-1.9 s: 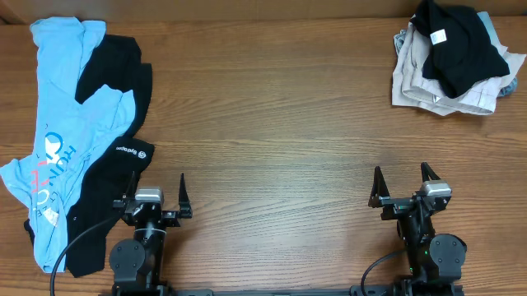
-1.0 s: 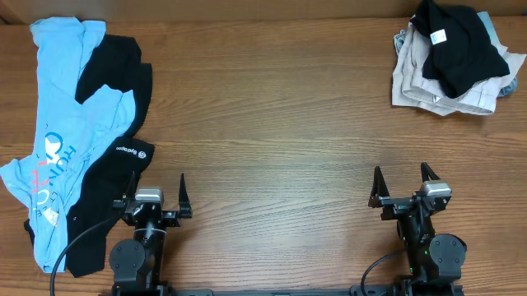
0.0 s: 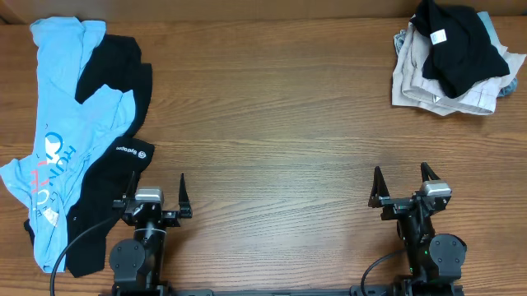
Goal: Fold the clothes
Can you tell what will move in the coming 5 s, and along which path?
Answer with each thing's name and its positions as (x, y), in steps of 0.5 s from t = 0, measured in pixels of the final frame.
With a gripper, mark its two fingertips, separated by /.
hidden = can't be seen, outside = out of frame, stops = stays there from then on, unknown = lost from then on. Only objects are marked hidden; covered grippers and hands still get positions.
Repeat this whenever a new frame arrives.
robot's left gripper: (136, 173)/(182, 174) (136, 172)/(182, 173) (132, 164)/(181, 168) (130, 125)/(179, 131) (139, 79)/(183, 85) (112, 92)/(147, 90) (114, 101)/(145, 97) (110, 99)/(137, 90) (117, 103)/(137, 96) (121, 100)/(132, 96) (124, 95)/(127, 94)
robot's right gripper: (377, 168)/(421, 164) (378, 165)/(424, 159) (372, 169)/(419, 153) (362, 127)/(403, 108) (334, 80)/(358, 73) (286, 107)/(306, 103) (278, 114)/(299, 111) (282, 113)/(302, 110) stops

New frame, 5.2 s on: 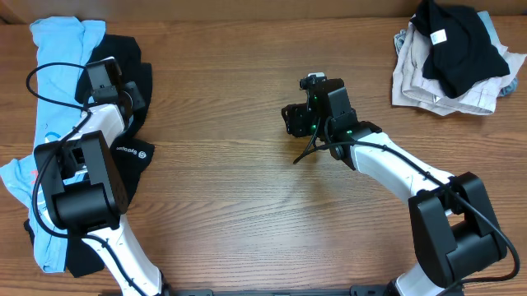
light blue printed T-shirt: (64, 134) (63, 130) (61, 119) (90, 105) (127, 92) (150, 101) (186, 123) (188, 124) (189, 127) (193, 131) (220, 128)
robot's left gripper: (125, 96)/(125, 96) (100, 65)/(100, 65) outside outside outside outside outside outside outside outside outside
robot's right gripper: (284, 112)/(303, 110) (285, 112)/(300, 110) (292, 111)/(307, 107) (271, 145)/(287, 135) (254, 167)/(270, 153) (253, 152)/(273, 134) (243, 149)/(266, 133) (232, 136)/(255, 119) (231, 139)/(231, 139) (320, 98)/(320, 98) (341, 99)/(341, 99)

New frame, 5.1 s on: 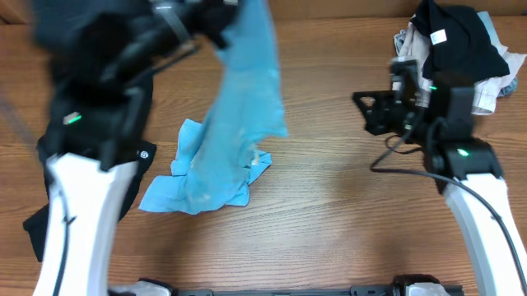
light blue printed T-shirt: (226, 127) (231, 156) (219, 162) (216, 163) (220, 160) (225, 156) (229, 163) (216, 161) (203, 149) (199, 136) (200, 136)
robot's left gripper: outside (316, 87)/(316, 87) (158, 79)/(158, 79) (144, 77)/(144, 77) (161, 66)/(161, 66) (241, 2)/(241, 2) (336, 89)/(336, 89) (133, 51)/(134, 51) outside outside outside
robot's right gripper: (357, 96)/(357, 96) (395, 98)/(395, 98) (358, 102)/(358, 102) (287, 125)/(287, 125) (331, 100)/(331, 100) (377, 95)/(377, 95) (378, 101)/(378, 101) (369, 99)/(369, 99) (283, 130)/(286, 129) (241, 167)/(260, 159) (241, 174)/(251, 172)

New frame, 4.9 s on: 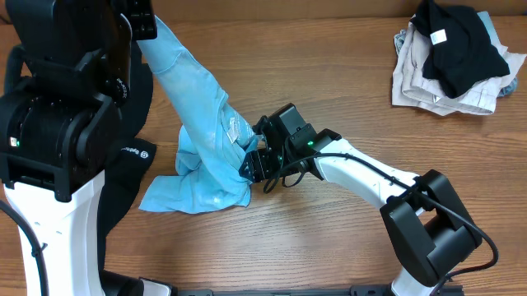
light blue printed T-shirt: (199, 136) (201, 136) (245, 89) (289, 84) (351, 94) (361, 103) (332, 119) (244, 120) (186, 125) (185, 137) (188, 142)
robot's left gripper: outside outside outside outside outside outside outside outside outside outside (75, 23)/(75, 23)
robot's right gripper: (241, 174)/(260, 170) (249, 172)/(249, 172) (385, 67)/(385, 67) (487, 49)/(487, 49) outside outside (456, 97)/(456, 97) (312, 122)/(312, 122) (187, 245)/(194, 230) (259, 115)/(286, 104) (256, 128)/(281, 116)

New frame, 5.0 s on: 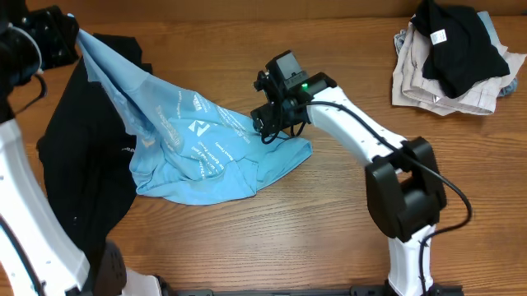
light blue printed T-shirt: (188, 142) (189, 143) (225, 124) (261, 104) (228, 157) (236, 158) (237, 159) (237, 159) (237, 159) (237, 154) (266, 107)
robot's left gripper: (74, 24)/(74, 24) (78, 39)/(78, 39) (89, 34)/(89, 34) (144, 24)/(144, 24) (148, 31)/(148, 31) (148, 32)/(148, 32) (148, 32)/(149, 32) (148, 33)/(149, 33) (148, 33)/(149, 33) (146, 20)/(146, 20) outside
robot's right gripper: (256, 128)/(280, 117) (249, 149)/(263, 140) (301, 120)/(302, 119) (337, 86)/(338, 86) (253, 187)/(272, 179) (284, 117)/(309, 117) (296, 123)/(314, 127) (304, 126)/(315, 129) (309, 129)/(309, 129) (320, 113)/(320, 113) (404, 28)/(404, 28)

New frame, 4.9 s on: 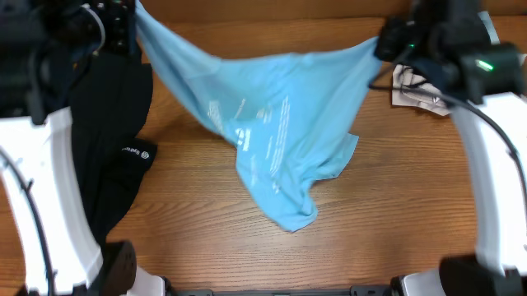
light blue printed T-shirt: (270, 112) (252, 89) (235, 183) (243, 180) (244, 123) (247, 119) (247, 132) (247, 142) stops
robot's left gripper: outside outside outside outside outside (97, 6)/(97, 6) (111, 54)/(111, 54) (114, 74)/(117, 74) (116, 89)/(127, 88) (88, 67)/(118, 65) (63, 95)/(106, 86)
robot's right gripper: (388, 34)/(388, 34) outside outside outside (439, 3)/(439, 3) (408, 34)/(408, 34) (406, 41)/(406, 41) (395, 75)/(395, 75) (386, 88)/(401, 91) (393, 73)/(413, 79) (426, 93)/(453, 99)

